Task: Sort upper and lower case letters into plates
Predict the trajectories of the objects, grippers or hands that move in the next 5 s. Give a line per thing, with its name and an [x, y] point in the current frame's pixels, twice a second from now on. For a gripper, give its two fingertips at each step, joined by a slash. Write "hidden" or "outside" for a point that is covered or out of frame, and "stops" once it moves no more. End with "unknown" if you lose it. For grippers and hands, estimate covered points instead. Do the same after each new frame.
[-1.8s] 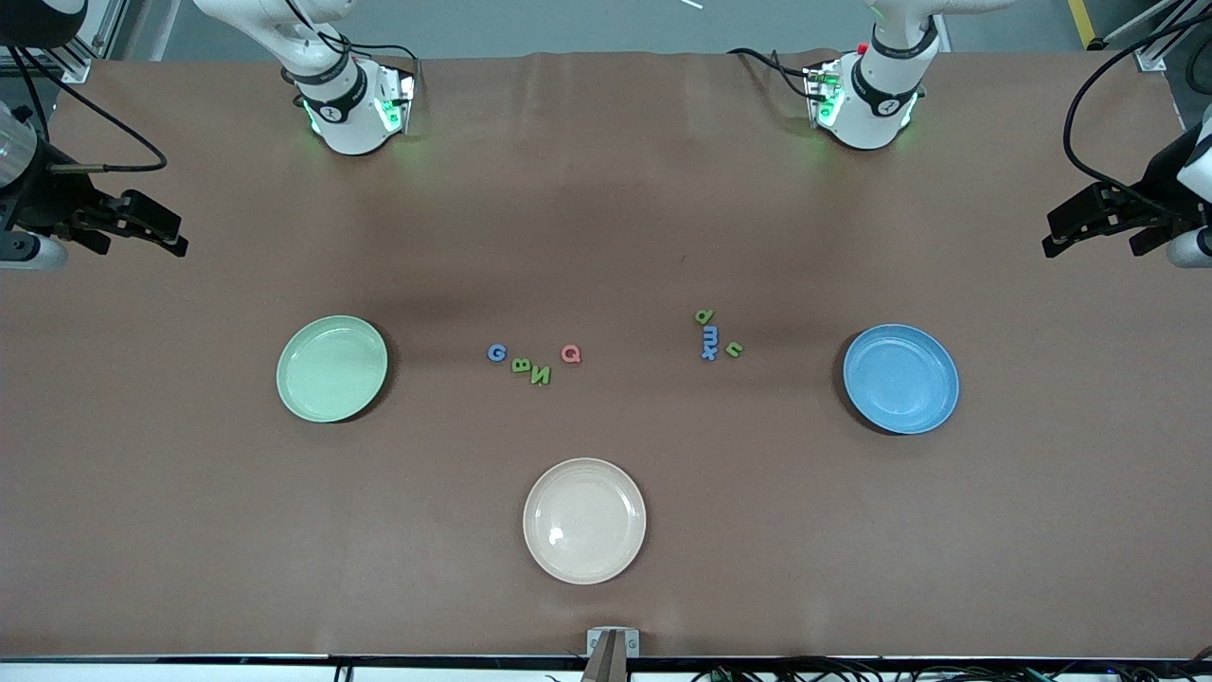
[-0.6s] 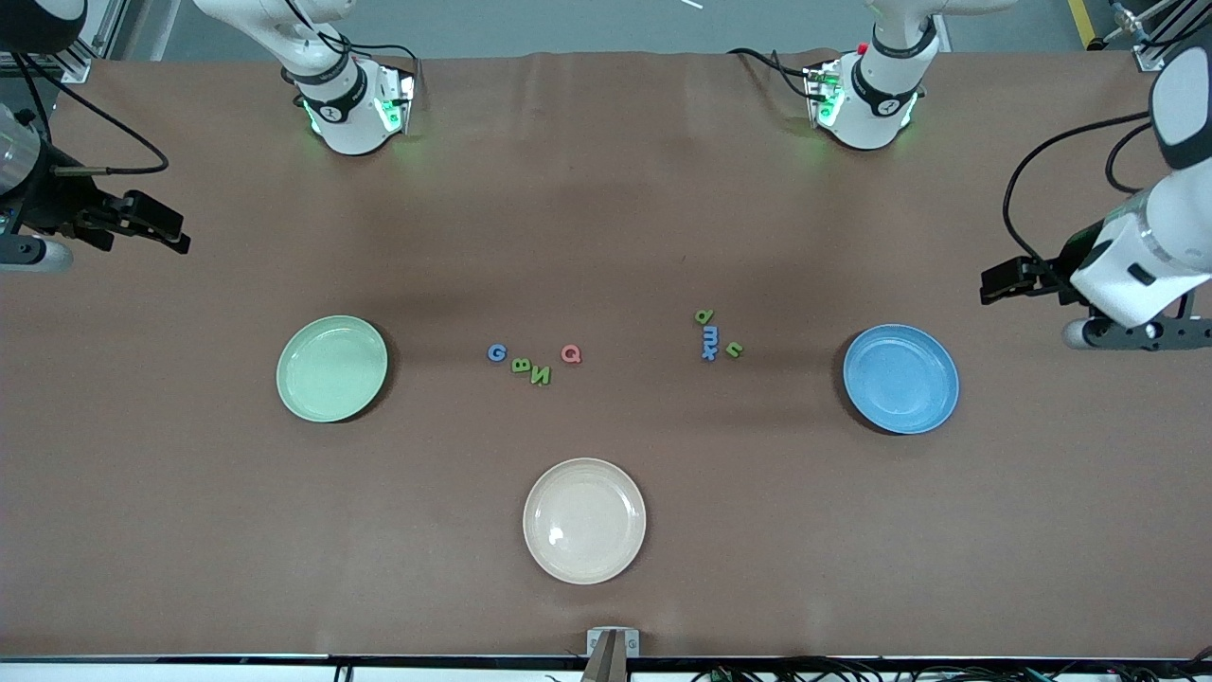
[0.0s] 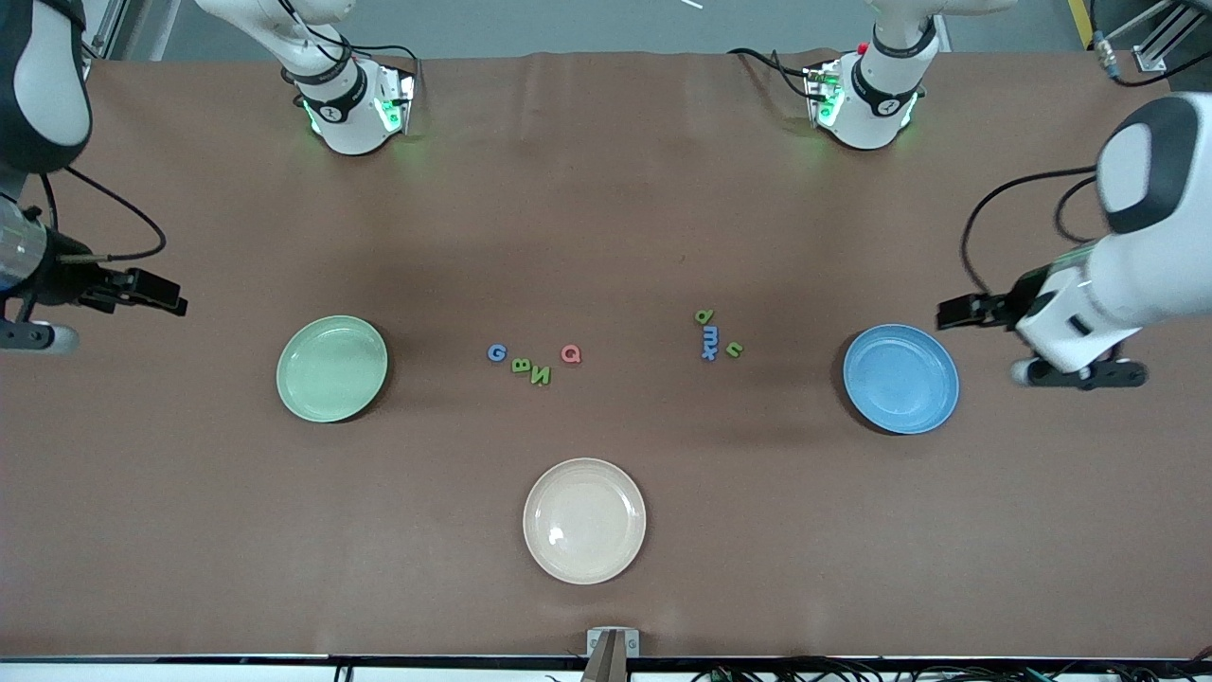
robot's left gripper: [940, 324]/[1003, 325] [771, 373]/[825, 364] [731, 376]/[780, 365] [719, 361]/[766, 352] [720, 357]/[766, 351] [713, 357]/[759, 351] [718, 360]/[764, 353] stops
robot's right gripper: [119, 307]/[184, 309] [173, 336]/[231, 341] [309, 337]/[361, 354] [409, 322]/[453, 343] [444, 326]/[484, 351] [456, 333]/[490, 358] [464, 341]/[493, 363] [477, 338]/[505, 360] [484, 341]/[505, 357] [488, 345]/[501, 354] [450, 351]/[465, 359]

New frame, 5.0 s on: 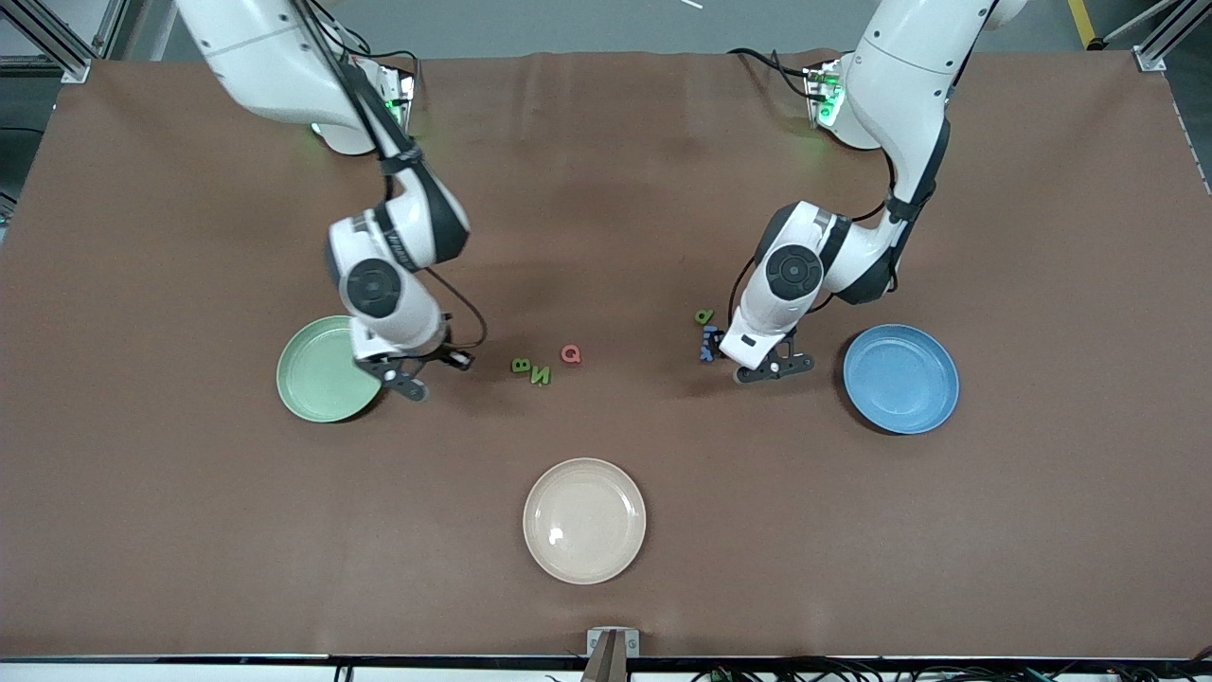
robot's left gripper: [723, 353]/[760, 345] [726, 352]/[755, 347] [729, 352]/[748, 348] [731, 351]/[747, 348] [756, 353]/[773, 350] [872, 351]/[892, 352] [912, 358]/[931, 360] [904, 369]/[922, 371] [897, 371]/[914, 373] [891, 372]/[927, 377] [838, 358]/[892, 365]
robot's right gripper: [441, 352]/[456, 361] [333, 357]/[349, 362] [333, 345]/[349, 349] [321, 343]/[357, 352] [353, 346]/[401, 364] [448, 358]/[492, 382] [489, 371]/[530, 396] [484, 375]/[521, 396] [488, 357]/[525, 379] [506, 346]/[542, 367] [505, 353]/[535, 370]

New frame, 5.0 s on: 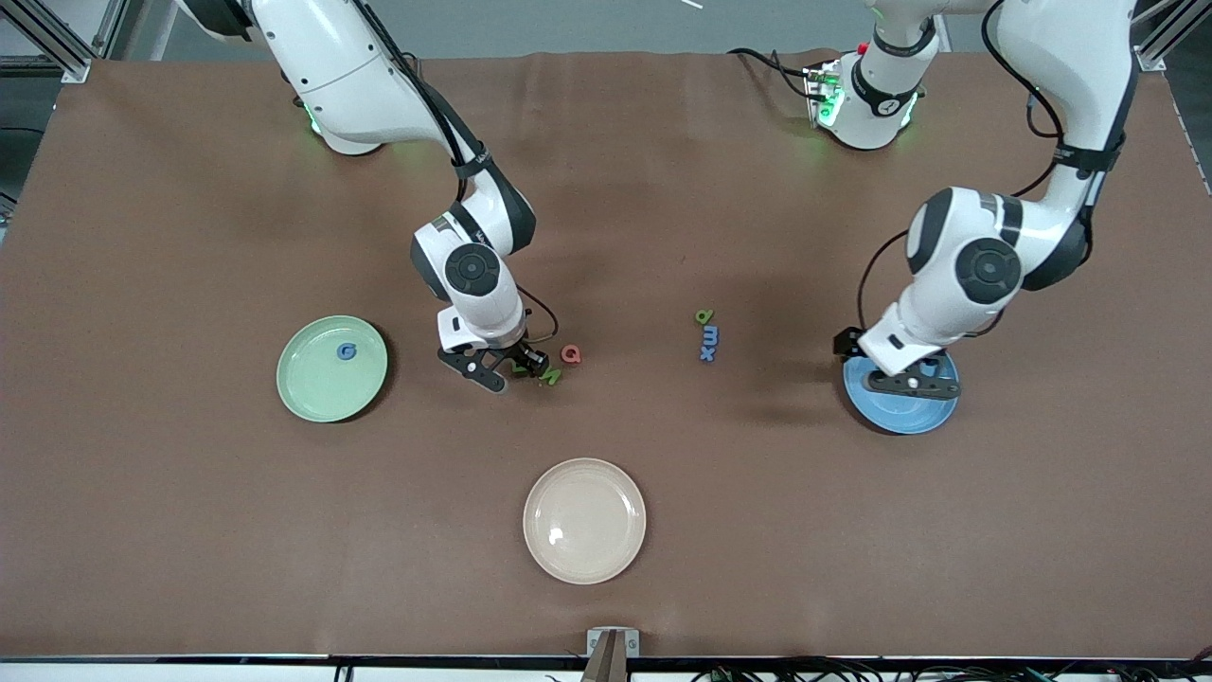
green letter B: [521, 366] hidden hidden hidden hidden hidden hidden [309, 360] stops
robot's left gripper: [844, 359]/[898, 365] [744, 359]/[797, 369] [686, 370]/[735, 377] [688, 363]/[735, 368] [683, 356]/[730, 358] [689, 358]/[725, 359] [690, 360]/[721, 361] [694, 360]/[720, 360] stops
robot's right gripper: [504, 352]/[535, 370] [511, 356]/[527, 365] [467, 361]/[484, 369] [342, 368]/[361, 372] [294, 366]/[313, 367] [299, 359]/[318, 360] [295, 358]/[333, 360] [365, 353]/[411, 365] [470, 349]/[514, 369] [521, 356]/[562, 376] [529, 360]/[560, 375]

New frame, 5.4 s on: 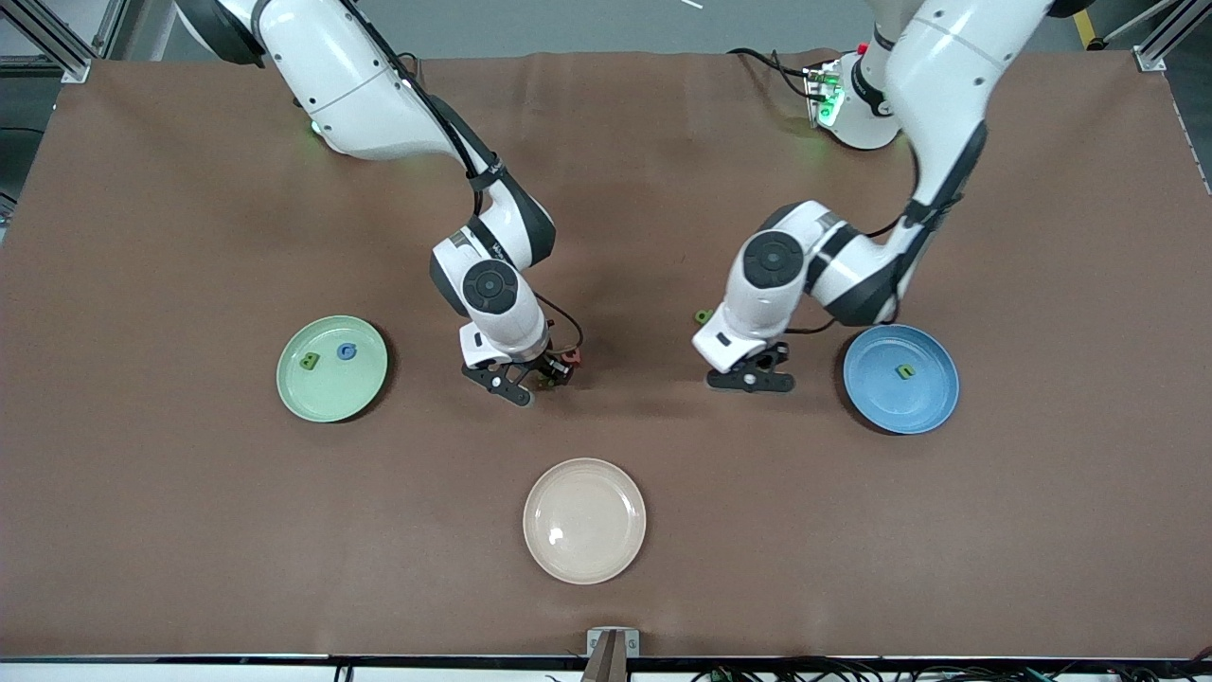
green letter M: [547, 375] [536, 379] [513, 386] hidden [360, 366] stops
robot's left gripper: [728, 369]/[742, 370] [825, 364]/[840, 367] [869, 362]/[883, 366] [876, 358]/[889, 362] [869, 357]/[881, 361] [873, 358]/[899, 366] [855, 353]/[906, 369] [790, 337]/[843, 343] [726, 329]/[777, 333] [681, 334]/[730, 335] [690, 344]/[734, 344]
robot's right gripper: [532, 363]/[560, 377] [539, 369]/[554, 377] [508, 378]/[523, 385] [391, 375]/[408, 380] [343, 369]/[360, 371] [350, 365]/[366, 367] [345, 366]/[373, 368] [402, 349]/[448, 361] [503, 330]/[547, 348] [527, 345]/[575, 354] [545, 349]/[590, 355]

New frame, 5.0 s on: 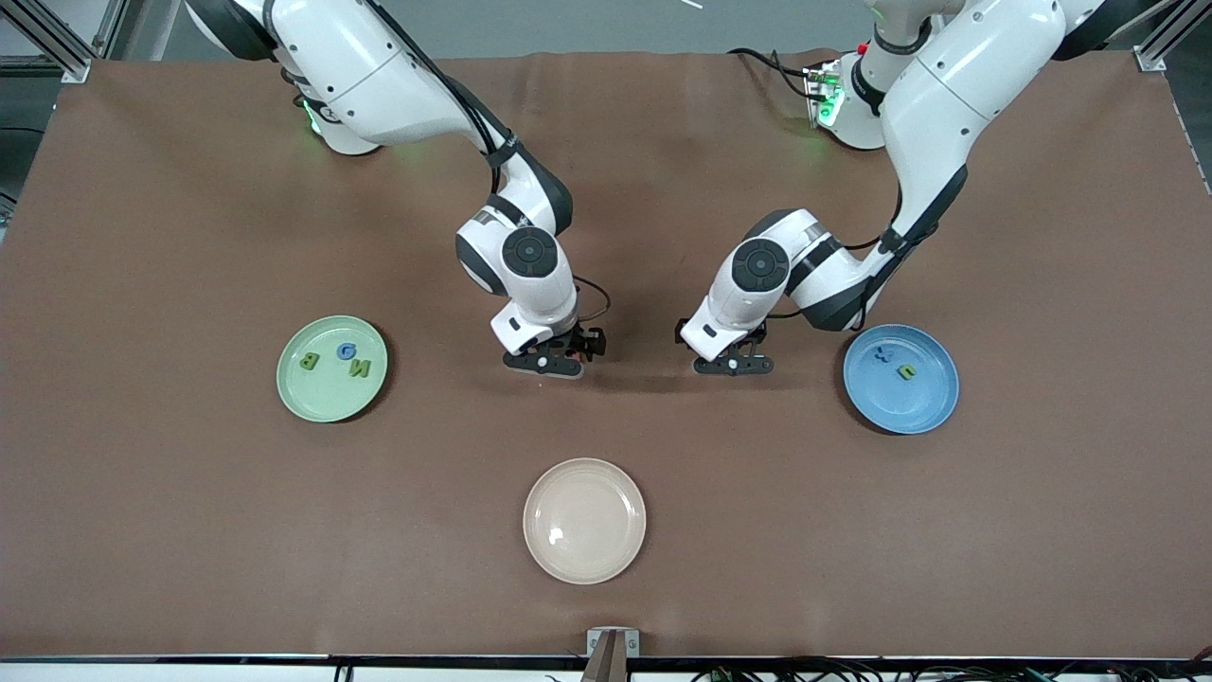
robot's left gripper: [689, 344]/[734, 344] [689, 340]/[731, 338] [691, 336]/[730, 334] [693, 338]/[723, 336] [698, 342]/[717, 342] [702, 345]/[715, 345] [723, 355]/[738, 355] [804, 351]/[819, 352] [882, 361]/[897, 364] [888, 381]/[903, 385] [879, 387]/[893, 390]
robot's right gripper: [546, 349]/[591, 354] [554, 350]/[588, 354] [558, 354]/[577, 355] [528, 370]/[546, 372] [437, 382]/[457, 382] [328, 381]/[348, 379] [311, 383]/[330, 380] [317, 383]/[334, 380] [303, 385]/[345, 376] [260, 371]/[313, 362] [189, 348]/[249, 342]

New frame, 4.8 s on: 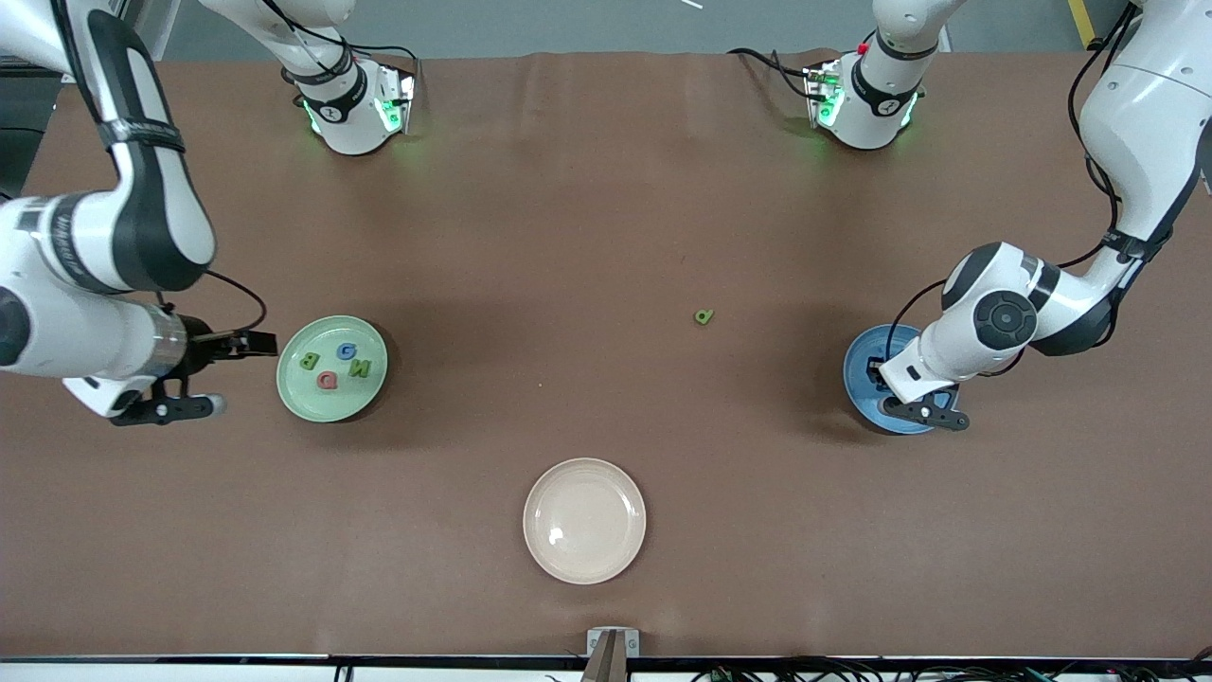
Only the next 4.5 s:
robot's left gripper: [881, 386]/[896, 389] [879, 387]/[893, 391] [876, 387]/[912, 396] [827, 347]/[882, 359] [719, 294]/[768, 314] [687, 297]/[733, 319] [678, 296]/[722, 316] [682, 302]/[724, 322] [688, 306]/[720, 321] [690, 310]/[715, 321]
robot's right gripper: [216, 356]/[275, 349] [145, 341]/[210, 336] [97, 342]/[165, 340] [107, 329]/[174, 326] [100, 306]/[172, 302] [101, 270]/[175, 267] [94, 244]/[169, 242] [91, 220]/[166, 219] stops

